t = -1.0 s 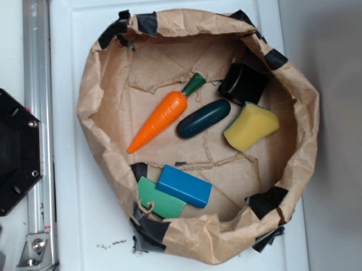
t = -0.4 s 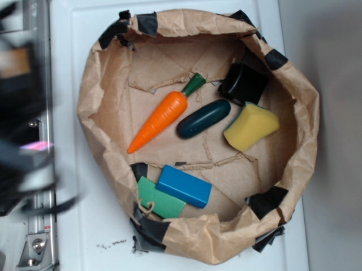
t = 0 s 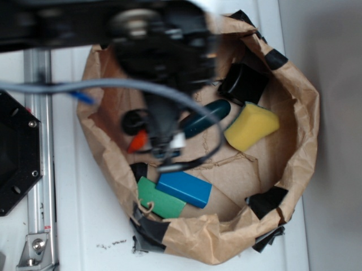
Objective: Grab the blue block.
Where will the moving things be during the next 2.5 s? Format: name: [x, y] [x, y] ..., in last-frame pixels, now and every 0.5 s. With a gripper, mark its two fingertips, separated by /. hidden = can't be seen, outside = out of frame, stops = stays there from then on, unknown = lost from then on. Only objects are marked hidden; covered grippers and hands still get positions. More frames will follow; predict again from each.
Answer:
blue block: [184, 186] [184, 188] [186, 190] [189, 175] [189, 151] [190, 131]
green block: [161, 198] [162, 193] [162, 183] [156, 177] [149, 176] [144, 175]
robot's right gripper: [161, 77]/[166, 144] [177, 154]/[168, 214] [188, 179]/[178, 232] [195, 174]/[189, 223] [191, 141]/[190, 181] [204, 97]/[208, 146]

